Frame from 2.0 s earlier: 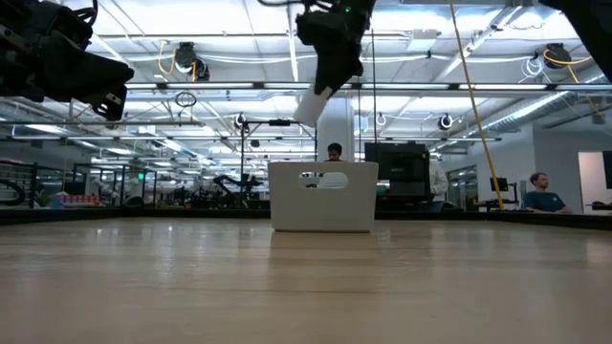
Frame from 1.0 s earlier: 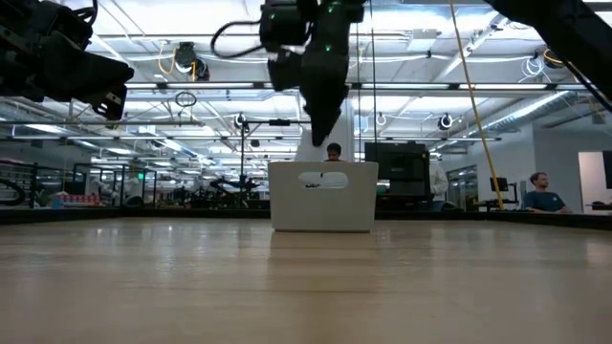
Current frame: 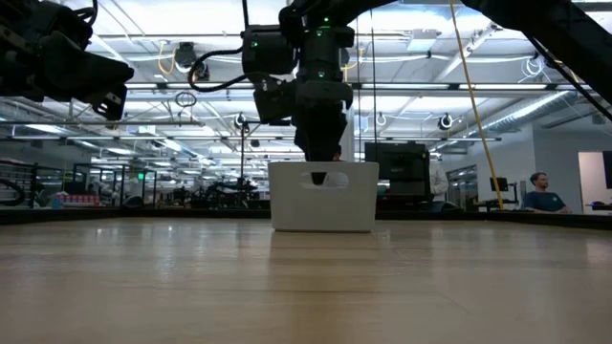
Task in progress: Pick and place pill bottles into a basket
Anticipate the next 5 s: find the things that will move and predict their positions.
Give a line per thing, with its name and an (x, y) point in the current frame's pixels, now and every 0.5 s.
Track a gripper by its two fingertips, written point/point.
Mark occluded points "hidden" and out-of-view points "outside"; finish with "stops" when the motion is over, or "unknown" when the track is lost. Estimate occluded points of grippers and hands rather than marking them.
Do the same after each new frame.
robot's left gripper: (131, 74)/(126, 71) (131, 74)/(126, 70) (131, 74)/(126, 70) (131, 74)/(127, 71) (131, 74)/(127, 71) (131, 74)/(127, 71) (131, 74)/(127, 71) (131, 75)/(126, 72) (131, 74)/(127, 71) (138, 52)/(133, 48) (140, 54)/(139, 54)
robot's right gripper: (317, 195)/(316, 198) (317, 200)/(315, 199) (320, 169)/(318, 169) (336, 83)/(336, 85) (397, 68)/(397, 69) (466, 89)/(466, 89) (503, 74)/(503, 74) (518, 66)/(518, 66) stops

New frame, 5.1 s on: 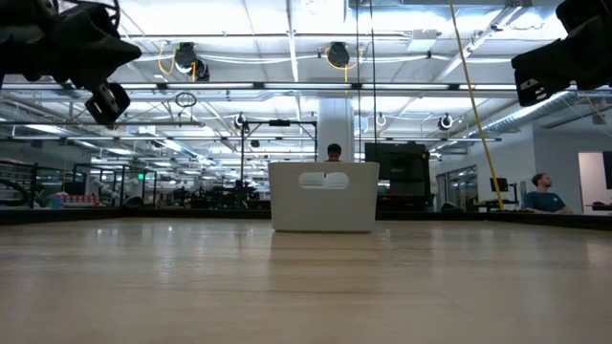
robot's left gripper: (138, 55)/(138, 55) (76, 65)/(76, 65) outside outside outside outside outside outside outside outside (47, 157)/(19, 155)

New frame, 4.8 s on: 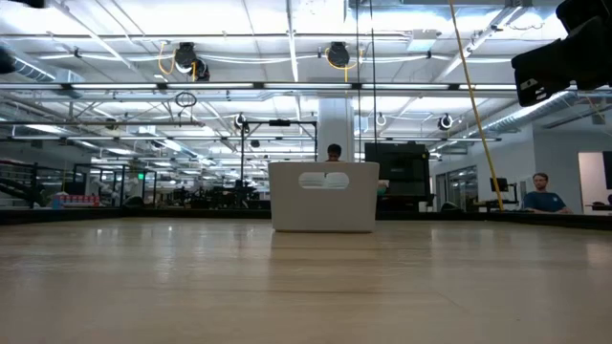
white pill bottle: hidden (88, 195) (129, 197) (189, 146) (232, 105) (267, 68) (292, 81) (300, 140) (294, 148) (298, 170) hidden
robot's left gripper: outside (104, 161)/(88, 163) (140, 165)/(126, 169) (193, 124)/(184, 122) (238, 82)/(238, 79) (263, 42)/(265, 34) (288, 70)/(291, 63) (300, 127)/(302, 122) (294, 134)/(297, 130) (296, 158)/(298, 154) (294, 180)/(296, 178)

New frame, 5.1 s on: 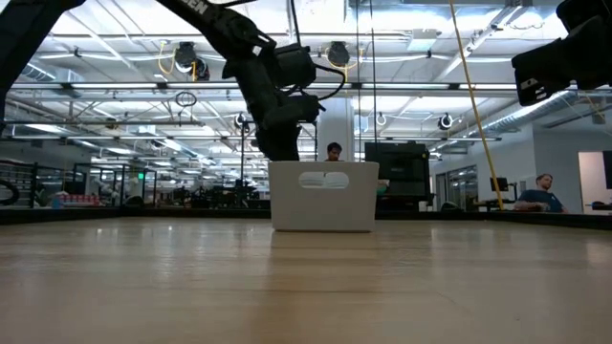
robot's left gripper: (295, 180)/(298, 178) (300, 186)/(303, 184) (298, 178)/(302, 177) (287, 166)/(291, 165) (295, 89)/(291, 80) (224, 16)/(219, 10) (132, 99)/(130, 98) (100, 35)/(94, 32) (108, 52)/(100, 47) (99, 44)/(90, 38) (101, 56)/(92, 50)
robot's right gripper: (518, 70)/(518, 70) (518, 70)/(518, 70) (518, 70)/(518, 70) (518, 70)/(518, 70) (518, 69)/(518, 70) (517, 73)/(517, 73) (494, 37)/(493, 37) (495, 22)/(495, 22) (466, 6)/(457, 21) (398, 2)/(384, 42) outside/(486, 13)

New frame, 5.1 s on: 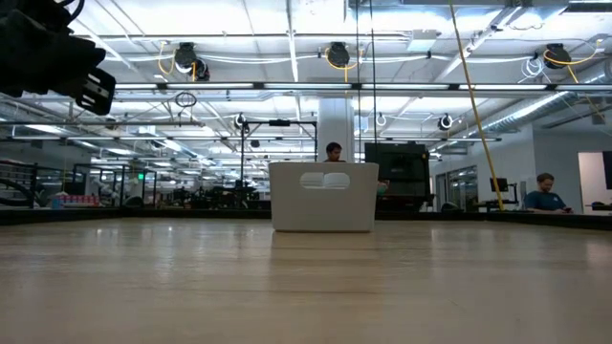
white pill bottle: hidden hidden hidden hidden hidden hidden hidden (371, 73) (296, 51) (297, 90) (299, 128)
robot's left gripper: (101, 56)/(92, 50) (111, 61)/(104, 56) (112, 63)/(104, 59) (112, 63)/(105, 59) (112, 63)/(105, 59) (112, 63)/(104, 59) (113, 64)/(105, 60) (115, 62)/(108, 59) (115, 61)/(108, 57) stops
robot's right gripper: outside/(511, 18) outside outside outside outside outside outside/(581, 168) (365, 55)/(362, 66) (299, 44)/(305, 47) (299, 85)/(303, 89) (307, 128)/(308, 131)

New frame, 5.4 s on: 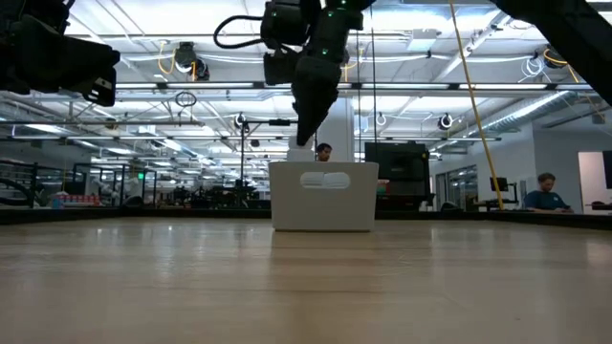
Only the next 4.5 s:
robot's right gripper: (299, 150)/(300, 153) (293, 176)/(294, 178) (297, 195)/(298, 197) (295, 191)/(297, 193) (305, 124)/(306, 127) (336, 94)/(335, 94) (417, 75)/(417, 75) (467, 69)/(467, 69) (491, 38)/(491, 38) (510, 54)/(510, 54)

